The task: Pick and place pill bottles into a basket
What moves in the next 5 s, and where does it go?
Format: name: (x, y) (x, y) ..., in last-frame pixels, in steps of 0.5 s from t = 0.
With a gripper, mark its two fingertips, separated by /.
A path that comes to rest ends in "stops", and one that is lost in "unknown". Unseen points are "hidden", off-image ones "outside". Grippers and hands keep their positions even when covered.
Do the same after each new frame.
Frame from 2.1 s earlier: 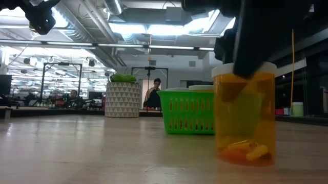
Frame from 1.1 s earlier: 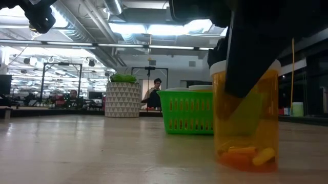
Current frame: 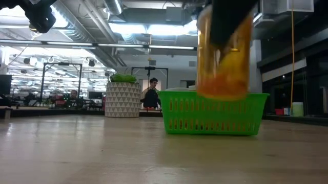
amber pill bottle with white cap: (224, 52) (207, 54) (189, 57) (179, 62) (177, 66) (177, 72) (178, 86) (178, 102) (178, 108) stops
robot's right gripper: (214, 50)/(208, 74) (177, 27)/(177, 43) (170, 47)/(170, 57) (171, 64)/(171, 71) (169, 66)/(169, 74) (171, 75)/(170, 81) (171, 78)/(170, 84) (169, 79)/(169, 84) (143, 13)/(146, 27) outside outside

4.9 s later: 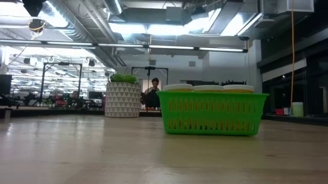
robot's left gripper: outside (65, 2)/outside (66, 3)/outside (66, 3)/outside (65, 1)/outside (65, 8)/outside (65, 11)/outside (62, 14)/outside (62, 12)/outside outside (56, 19)/outside
robot's right gripper: outside (267, 0)/(259, 17) (278, 20)/(266, 38) (265, 39)/(256, 54) (273, 48)/(259, 65) (281, 26)/(260, 39) (276, 38)/(259, 48) stops

